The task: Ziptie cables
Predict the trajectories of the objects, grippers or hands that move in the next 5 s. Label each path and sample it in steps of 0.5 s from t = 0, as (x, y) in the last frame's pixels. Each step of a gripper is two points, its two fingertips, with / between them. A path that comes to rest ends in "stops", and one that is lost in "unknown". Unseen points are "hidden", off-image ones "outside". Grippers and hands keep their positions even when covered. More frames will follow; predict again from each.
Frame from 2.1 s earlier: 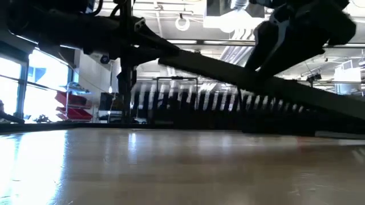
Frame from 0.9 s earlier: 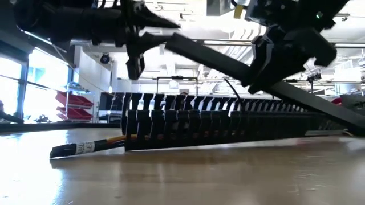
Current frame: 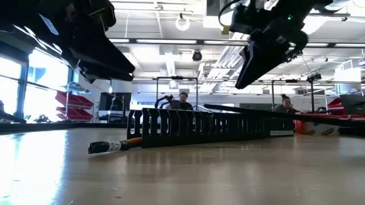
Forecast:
long flat black tray cover: (287, 116) (299, 117) (299, 117) (297, 116) (297, 110) (290, 83) (281, 67) (277, 66) (276, 71) (273, 79) (271, 90)
robot's left gripper: (135, 79)/(134, 70) (137, 66)/(137, 55) (138, 71)/(135, 59) (141, 61)/(138, 48) (150, 61)/(149, 48) (160, 36)/(160, 21) (161, 36)/(162, 23) (163, 35)/(166, 27) (166, 63)/(171, 55) (177, 61)/(177, 59) (167, 41)/(167, 41)
robot's right gripper: (236, 86)/(235, 86) (304, 107)/(297, 108) (323, 98)/(309, 100) (355, 125)/(337, 142) (352, 128)/(339, 140) (296, 94)/(295, 94) (280, 68)/(280, 68) (259, 50)/(259, 50) (259, 56)/(259, 56) (258, 65)/(258, 65) (261, 75)/(260, 70)

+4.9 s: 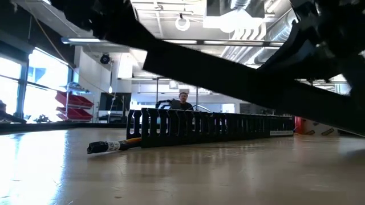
long flat black tray cover: (268, 90) (285, 89) (271, 170) (269, 170) (261, 168) (235, 156) (233, 154) (233, 154) (233, 154) (238, 148) (249, 127)
robot's left gripper: (167, 51)/(167, 50) (187, 69)/(187, 69) (168, 131)/(154, 146) (219, 97)/(219, 98) (243, 149)/(249, 151) (212, 136)/(217, 138) (190, 70)/(197, 64) (176, 65)/(183, 59) (175, 64)/(184, 58) (176, 61)/(187, 53) (170, 52)/(172, 50)
robot's right gripper: (259, 81)/(259, 79) (298, 45)/(271, 54) (313, 50)/(270, 69) outside/(344, 76) outside (325, 126)/(283, 104) (286, 119)/(241, 110) (296, 155)/(231, 133) (276, 198)/(229, 173) (264, 191)/(238, 177) (249, 145)/(227, 138)

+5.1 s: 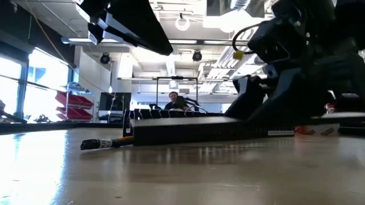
black slotted cable tray: (206, 126) (206, 126) (206, 126) (206, 126) (206, 126) (206, 126) (208, 126) (211, 126) stops
long flat black tray cover: (251, 123) (230, 102) (208, 82) (209, 93) (212, 95) (212, 95) (213, 99) (216, 105) (218, 111) stops
robot's left gripper: (170, 52)/(171, 51) (141, 39)/(141, 39) (127, 46)/(127, 46) (136, 61)/(136, 61) (137, 68)/(138, 68) (156, 63)/(156, 63) (167, 104)/(167, 104) (166, 111)/(166, 111) (186, 85)/(186, 85) (186, 101)/(186, 101) (183, 118)/(183, 118)
robot's right gripper: (245, 132)/(225, 127) (233, 69)/(216, 70) (205, 80)/(190, 81) (203, 94)/(189, 97) (207, 96)/(193, 100) (207, 96)/(193, 100) (209, 98)/(195, 102) (215, 108)/(201, 111) (212, 115)/(198, 116) (212, 116)/(198, 117) (213, 117)/(199, 118)

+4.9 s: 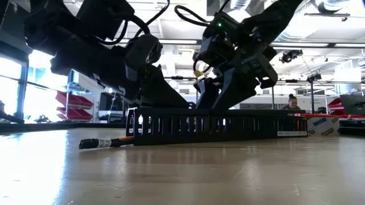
black slotted cable tray: (214, 126) (213, 126) (213, 126) (207, 126) (206, 126) (206, 126) (206, 126) (208, 126) (194, 126) (170, 126) (170, 126)
long flat black tray cover: (218, 112) (218, 112) (217, 112) (212, 112) (210, 112) (210, 112) (210, 113) (212, 113) (196, 113) (171, 113) (172, 114)
orange and black cable bundle: (196, 137) (195, 137) (194, 137) (194, 137) (193, 137) (193, 137) (194, 138) (195, 138) (177, 136) (148, 134) (149, 134)
robot's left gripper: (183, 116)/(183, 116) (199, 92)/(199, 92) (201, 122)/(201, 122) (200, 123)/(200, 123) (200, 122)/(200, 122) (200, 122)/(200, 122) (200, 122)/(200, 122) (200, 122)/(200, 122) (123, 116)/(123, 116) (141, 68)/(141, 68) (141, 135)/(141, 135)
robot's right gripper: (213, 117)/(199, 118) (212, 117)/(198, 118) (211, 117)/(197, 118) (211, 81)/(195, 81) (223, 95)/(222, 96) (237, 115)/(237, 115) (246, 78)/(247, 78) (260, 104)/(260, 104) (253, 91)/(253, 91) (248, 108)/(248, 108) (236, 114)/(236, 114)

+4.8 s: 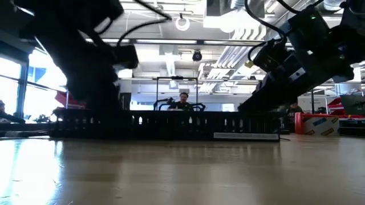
black slotted cable tray: (168, 126) (174, 126) (181, 125) stops
long flat black tray cover: (169, 114) (176, 114) (182, 115) stops
orange and black cable bundle: (144, 134) (156, 133) (169, 132) stops
robot's left gripper: (130, 130)/(130, 130) (164, 115)/(164, 115) (148, 49)/(148, 49) (110, 59)/(110, 59) (97, 60)/(97, 60) (96, 80)/(96, 80) (96, 82)/(96, 82) (97, 82)/(97, 82) (96, 82)/(96, 82) (85, 42)/(85, 42) (84, 41)/(84, 41)
robot's right gripper: (244, 116)/(244, 116) (249, 93)/(249, 93) (276, 47)/(276, 47) (282, 60)/(282, 60) (282, 64)/(282, 64) (280, 68)/(280, 68) (291, 54)/(291, 54) (300, 49)/(300, 49) stops

